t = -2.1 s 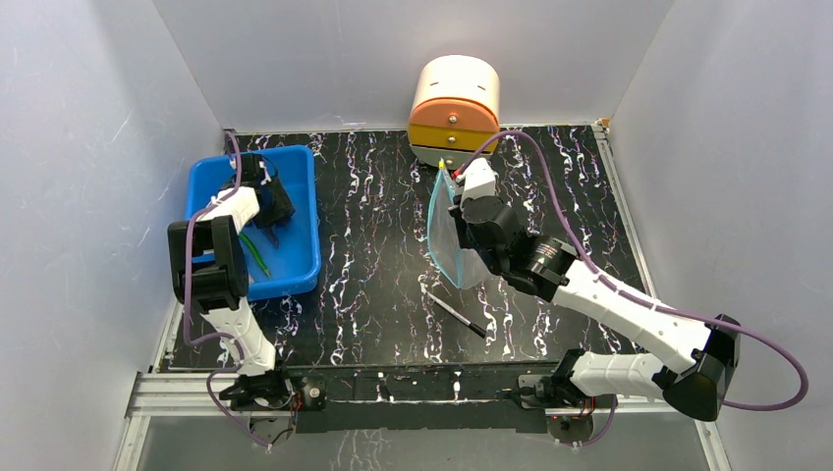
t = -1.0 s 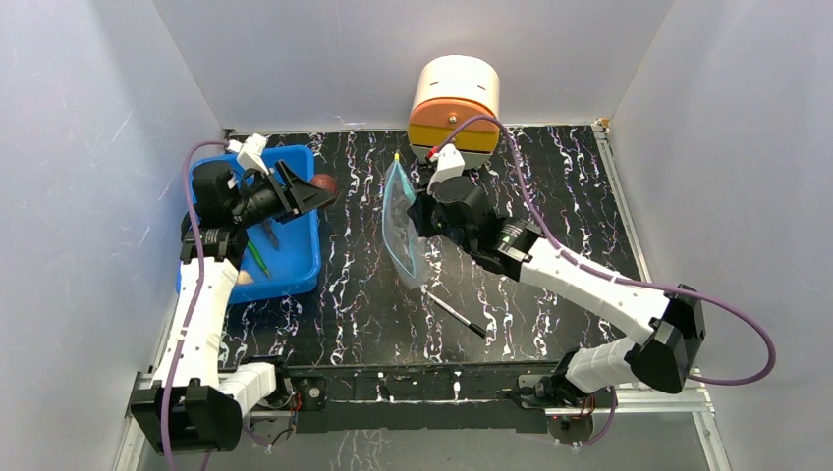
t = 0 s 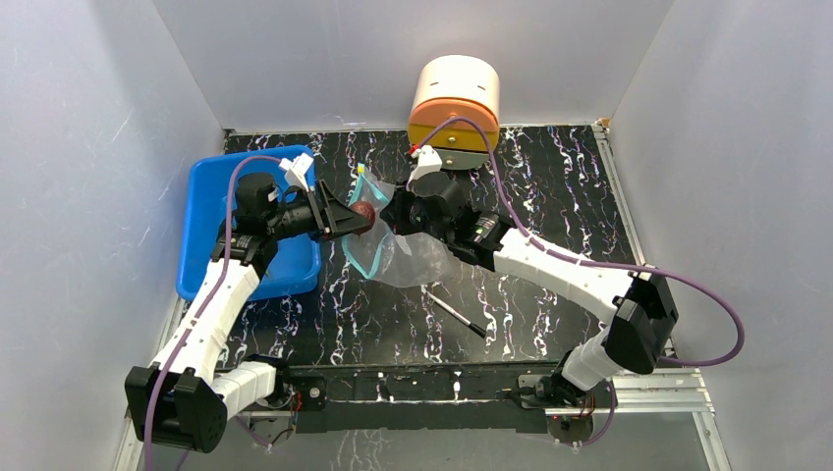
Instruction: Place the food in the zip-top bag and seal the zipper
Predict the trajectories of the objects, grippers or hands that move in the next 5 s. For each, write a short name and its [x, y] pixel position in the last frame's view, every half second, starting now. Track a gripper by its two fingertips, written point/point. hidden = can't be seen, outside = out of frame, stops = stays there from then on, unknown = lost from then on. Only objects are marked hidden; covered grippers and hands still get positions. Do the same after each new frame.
clear zip-top bag with blue zipper: [393, 238] [391, 238] [393, 235] [425, 209] [461, 222] [457, 245] [454, 242] [454, 243] [452, 244] [442, 244] [418, 232]
dark red round fruit: [362, 216] [395, 241] [425, 260] [428, 242] [474, 253] [474, 273] [467, 274] [467, 275] [465, 276] [451, 277] [421, 266]
bunch of small tan fruits on stems: hidden hidden hidden [264, 216] [264, 216] [264, 216] [264, 216] [264, 216] [260, 216] [262, 209] [255, 178]
robot's left gripper: [361, 226]/[368, 222] [353, 235]/[364, 230] [352, 232]/[367, 225] [354, 211]/[365, 210] [309, 215]/[334, 209] [267, 227]/[286, 216] [256, 237]/[270, 227] [257, 237]/[268, 229] [262, 232]/[265, 230] [263, 212]/[265, 211] [262, 184]/[263, 183]
robot's right gripper: [381, 213]/[381, 213] [377, 218]/[377, 218] [381, 215]/[381, 215] [436, 193]/[436, 193] [465, 212]/[465, 212] [456, 228]/[456, 228] [453, 226]/[453, 226] [451, 227]/[451, 227] [449, 229]/[449, 229] [437, 229]/[437, 229] [412, 216]/[412, 216]

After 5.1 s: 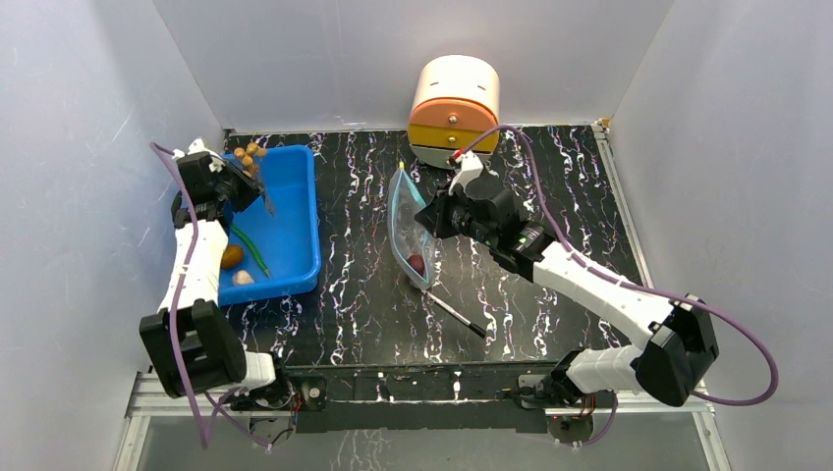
clear zip-top bag with blue zipper: [413, 229] [395, 240] [385, 245] [381, 247] [392, 243] [393, 237] [394, 234] [391, 230] stops
dark red round fruit: [415, 264] [404, 279] [389, 284] [386, 282] [407, 267] [412, 259] [418, 254] [409, 256] [403, 256] [399, 253] [408, 260]
bunch of small tan fruits on stems: [254, 172] [289, 144] [340, 163] [377, 183] [376, 197] [374, 200] [376, 204] [382, 199] [389, 197] [396, 198] [390, 202]
robot's left gripper: [261, 188]/[262, 187] [300, 165]/[301, 164] [365, 178]/[366, 178] [381, 209]/[382, 209] [374, 214]/[376, 215] [371, 219]/[376, 221] [367, 220]/[377, 227] [358, 213]/[373, 222] [351, 210]/[366, 216] [355, 209]/[374, 218] [352, 211]/[361, 215]
robot's right gripper: [416, 216]/[416, 216] [396, 223]/[396, 223] [384, 222]/[384, 222] [381, 219]/[381, 219] [384, 214]/[384, 214] [388, 209]/[388, 209] [387, 207]/[387, 207] [388, 204]/[388, 204] [399, 205]/[399, 205] [397, 203]/[397, 203] [392, 206]/[392, 206]

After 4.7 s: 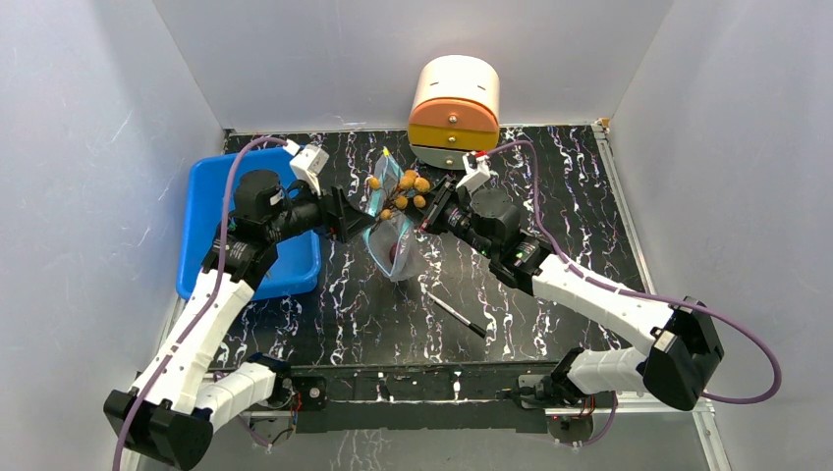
clear zip-top bag with blue zipper: [393, 223] [393, 230] [392, 231] [376, 222] [386, 220] [404, 212] [441, 200] [462, 212] [454, 217] [448, 222] [450, 225]
dark red round fruit: [398, 254] [414, 264] [415, 256] [378, 248] [396, 251] [415, 246] [452, 234] [474, 244] [460, 250] [451, 254] [453, 257]
bunch of small tan fruits on stems: [398, 199] [386, 204] [380, 214] [387, 220] [397, 233] [409, 240] [445, 226] [468, 237] [457, 243] [451, 249] [452, 252]
robot's left gripper: [355, 209]/[374, 218] [352, 211]/[360, 215] [364, 221]/[364, 221] [368, 213]/[368, 213] [369, 218]/[369, 218] [370, 216]/[370, 216] [365, 205]/[381, 204] [322, 191]/[357, 191] [306, 204]/[344, 199] [265, 214]/[299, 195] [248, 248]/[271, 222]
robot's right gripper: [397, 203]/[397, 203] [392, 207]/[392, 207] [385, 213]/[385, 213] [397, 208]/[397, 208] [409, 206]/[409, 206] [417, 197]/[417, 197] [433, 180]/[433, 180] [477, 172]/[477, 172] [472, 207]/[472, 207] [466, 206]/[466, 206] [461, 217]/[461, 217]

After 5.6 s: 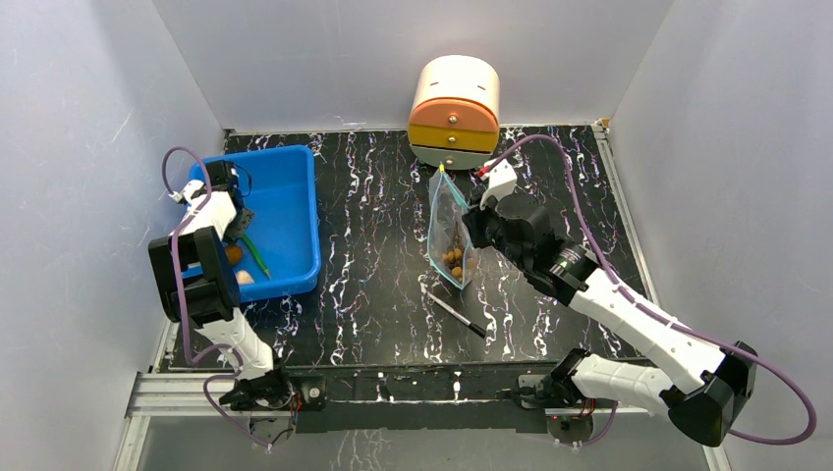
clear zip-top bag with blue zipper: [452, 230] [452, 230] [452, 230] [450, 232] [437, 225] [410, 216] [390, 223] [382, 225] stops
dark red round fruit: [457, 261] [457, 261] [457, 261] [454, 264] [440, 259] [411, 252] [394, 259] [388, 261] stops
bunch of small tan fruits on stems: [454, 256] [453, 256] [454, 256] [451, 260] [439, 253] [410, 246] [392, 251] [387, 252] stops
long green chili pepper: [251, 248] [251, 248] [258, 247] [254, 228] [260, 203] [294, 165] [335, 143] [359, 151] [367, 171] [373, 192] [379, 214]
robot's left gripper: [234, 243]/[242, 232] [241, 246]/[247, 239] [245, 241]/[246, 239] [239, 216]/[240, 214] [253, 186]/[255, 184] [305, 151]/[307, 150] [342, 136]/[343, 136] [363, 147]/[364, 148] [372, 148]/[373, 149] [376, 190]/[377, 191] [380, 204]/[381, 206]
robot's right gripper: [463, 216]/[463, 216] [464, 215]/[464, 215] [464, 216]/[464, 216] [462, 219]/[462, 219] [447, 204]/[447, 204] [414, 201]/[414, 201] [393, 208]/[393, 208] [386, 212]/[386, 212] stops

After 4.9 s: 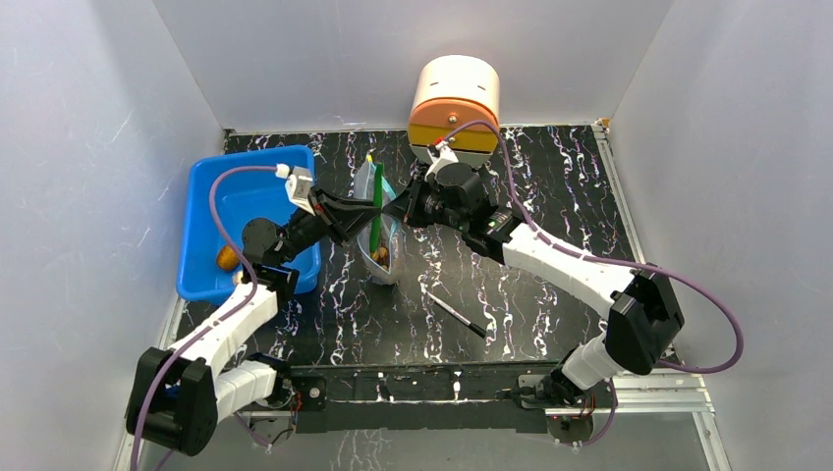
clear zip-top bag with blue zipper: [379, 223] [385, 221] [384, 223] [380, 210] [385, 222] [388, 238] [375, 218] [380, 202] [393, 214] [421, 189] [441, 192]
dark red round fruit: [384, 259] [393, 255] [398, 255] [393, 246] [401, 263] [405, 279] [376, 257] [384, 238] [400, 251] [427, 225] [452, 223]
bunch of small tan fruits on stems: [380, 251] [384, 247] [387, 246] [383, 237] [391, 254] [397, 269] [377, 248] [381, 224] [395, 238] [422, 214] [445, 212]
long green chili pepper: [377, 210] [386, 233] [387, 243] [387, 236] [387, 248] [387, 262] [376, 244] [384, 232] [394, 241] [422, 225] [445, 228]
robot's left gripper: [379, 205]/[380, 207] [362, 203]/[375, 216] [353, 199]/[371, 212] [351, 189]/[351, 189] [355, 204]/[355, 204] [357, 210]/[357, 210] [356, 184]/[356, 184] [355, 182]/[355, 182] [362, 197]/[366, 197] [320, 174]/[343, 171] [276, 220]/[299, 200]
robot's right gripper: [384, 209]/[384, 209] [385, 206]/[385, 206] [384, 206]/[384, 206] [385, 197]/[385, 197] [390, 208]/[390, 208] [390, 225]/[390, 225] [383, 200]/[383, 200] [402, 184]/[402, 184] [413, 197]/[413, 197] [437, 167]/[437, 167] [456, 180]/[456, 180]

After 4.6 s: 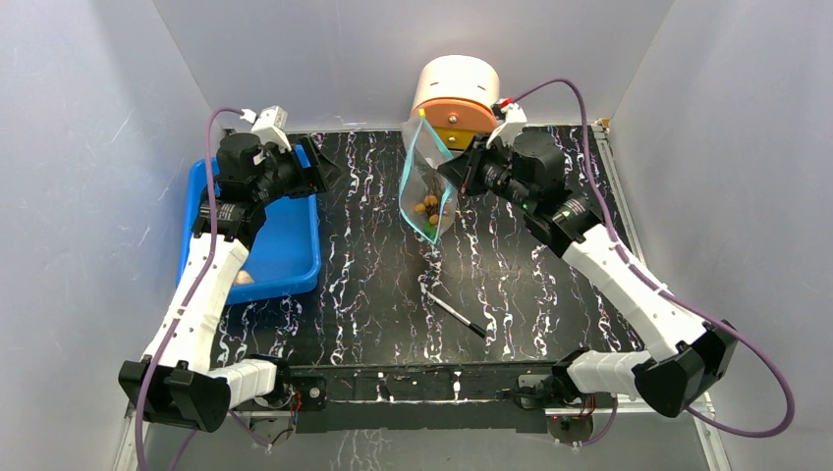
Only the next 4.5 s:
clear zip-top bag with blue zipper: [428, 181] [444, 196] stops
dark red round fruit: [435, 216] [457, 225] [444, 230] stops
bunch of small tan fruits on stems: [428, 206] [451, 214] [440, 226] stops
long green chili pepper: [429, 220] [449, 231] stops
blue plastic bin: [251, 224] [251, 224] [251, 224] [248, 220] [273, 212] [281, 213] [287, 213] stops
pale garlic bulb: [242, 277] [242, 277] [242, 277] [238, 275] hidden hidden hidden [251, 248] stops
robot's left gripper: [317, 175]/[341, 171] [275, 221]/[299, 201] [293, 217]/[316, 210] [312, 217]/[316, 217] [326, 231]/[330, 233] [323, 223]/[337, 233] [287, 200]/[314, 209] [260, 213]/[284, 221] [257, 216]/[279, 224] [253, 215]/[275, 224]
robot's right gripper: [439, 167]/[439, 167] [456, 181]/[456, 181] stops

